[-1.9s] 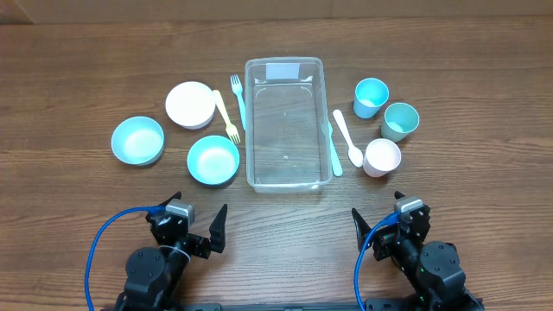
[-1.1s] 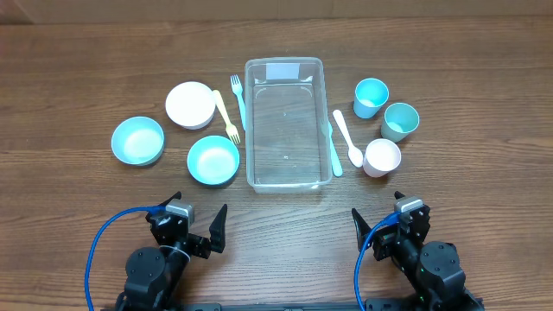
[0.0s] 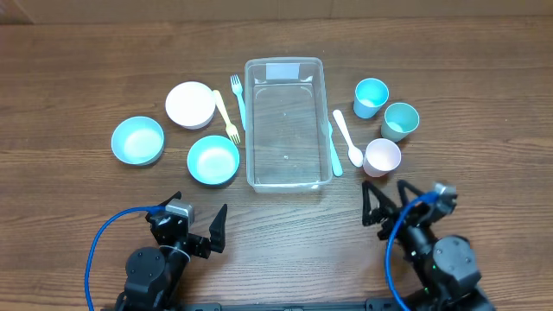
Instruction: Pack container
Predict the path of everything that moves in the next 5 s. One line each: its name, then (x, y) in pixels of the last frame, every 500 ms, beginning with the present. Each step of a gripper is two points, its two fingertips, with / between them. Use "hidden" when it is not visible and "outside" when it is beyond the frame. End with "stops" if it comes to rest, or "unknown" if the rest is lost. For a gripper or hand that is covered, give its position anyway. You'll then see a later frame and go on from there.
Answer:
green cup: (399, 121) (399, 121) (399, 121) (397, 122) (404, 16) (288, 89) (292, 98) stops
blue cup: (371, 98) hidden (371, 98) (371, 98) (371, 98) hidden (371, 98) (371, 98) (371, 98) (371, 98) (377, 72)
robot's right gripper: (365, 182)/(397, 183) (342, 78)/(387, 81) (403, 100)/(435, 120) (407, 126)/(412, 129) (414, 25)/(414, 26) (302, 96)/(302, 96) (307, 103)/(307, 103) (301, 101)/(315, 102) (388, 38)/(413, 49) (378, 86)/(400, 95) (389, 80)/(389, 80)

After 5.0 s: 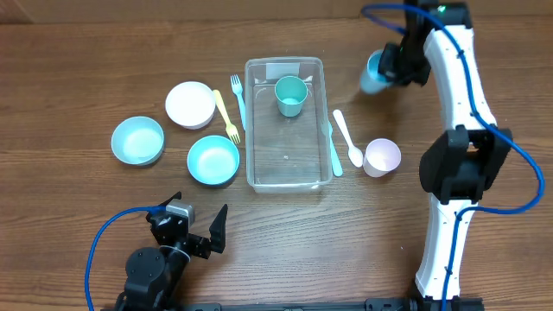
blue cup: (377, 72) (326, 78) (292, 90) stops
pale pink cup: (382, 157) (382, 157) (382, 157) (382, 157) (382, 157) (384, 139) (367, 116) (320, 93) (296, 83) (294, 85) (292, 87)
robot's right gripper: (389, 80)/(389, 80) (312, 78)/(313, 78) (302, 88)/(315, 88) (378, 53)/(395, 59) (400, 143)/(414, 148) (379, 165)/(394, 171) (399, 67)/(399, 67) (307, 78)/(307, 78) (309, 83)/(311, 83) (300, 74)/(325, 77) (339, 96)/(370, 99)

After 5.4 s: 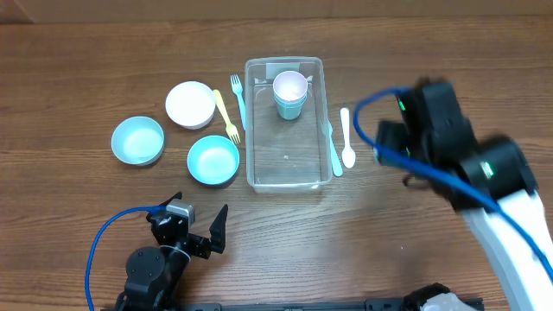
blue bowl: (213, 160) (213, 160) (213, 160) (213, 160) (213, 160) (215, 162) (217, 168) (214, 156) (230, 132) (269, 139) (286, 143)
robot's left gripper: (183, 195)/(225, 206) (183, 195)/(225, 206) (183, 195)/(225, 206) (168, 202)/(211, 203) (147, 165)/(196, 159) (176, 181)/(216, 177) (179, 184)/(211, 177) (195, 170)/(195, 170) (201, 118)/(201, 118) (273, 126)/(273, 126) (257, 127)/(283, 131)
robot's right gripper: (381, 140)/(416, 146) (384, 180)/(435, 183) stops

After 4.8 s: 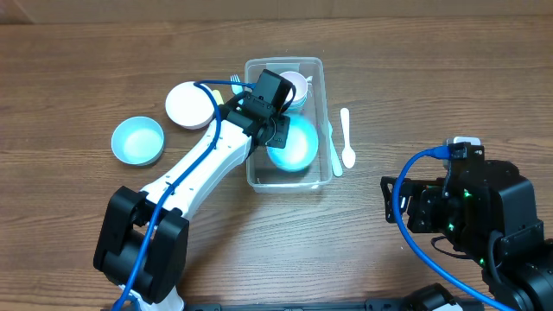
blue bowl: (292, 143) (279, 143) stops
white bowl: (190, 105) (190, 105) (190, 105) (190, 105) (190, 105) (195, 101) (221, 110) (260, 128) (282, 139) stops
robot's left gripper: (265, 128)/(275, 130) (257, 112)/(278, 116) (126, 92)/(160, 85) (154, 100)/(187, 97) (166, 108)/(192, 106) (180, 104)/(180, 104) (156, 74)/(156, 74) (267, 112)/(267, 112) (248, 113)/(281, 121) (114, 125)/(158, 116) (103, 158)/(145, 142)

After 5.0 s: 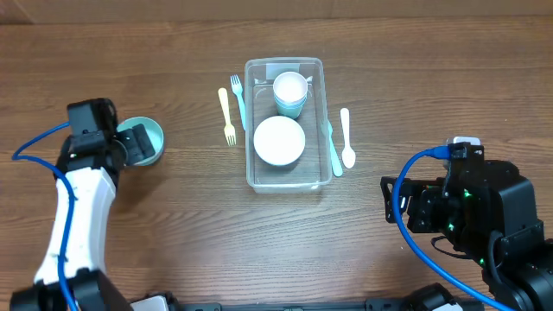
light teal bowl: (137, 141) (140, 141) (158, 135) (228, 119) (289, 138) (285, 132) (281, 134) (277, 140) stops
robot's left gripper: (103, 158)/(145, 142) (120, 162)/(146, 150) (135, 153)/(135, 153) (219, 109)/(219, 109) (270, 111)/(270, 111) (266, 123)/(267, 123) (251, 117)/(285, 131) (178, 101)/(233, 110) (154, 137)/(205, 144) (160, 137)/(209, 142) (156, 138)/(208, 153)

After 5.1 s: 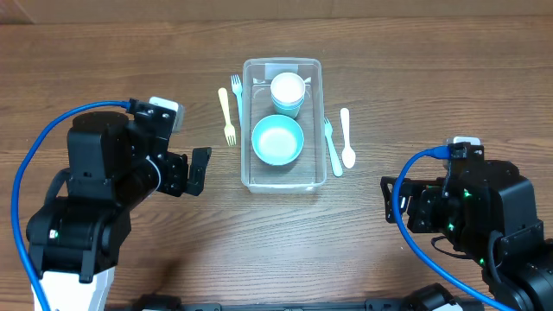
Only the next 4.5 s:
white spoon: (347, 139) (347, 139) (347, 139) (347, 139) (347, 139) (348, 139) (353, 140) (355, 140) (325, 104) (313, 103)
robot's left gripper: (158, 137)/(209, 151) (173, 150)/(219, 163) (161, 184)/(210, 212) stops
robot's right gripper: (384, 181)/(435, 183) (385, 177)/(437, 179) (385, 166)/(438, 169) (386, 116)/(425, 118) (350, 139)/(375, 137) (343, 146)/(368, 143) (354, 158)/(368, 158) (356, 158)/(366, 158) (345, 115)/(357, 116) (309, 127)/(320, 129)

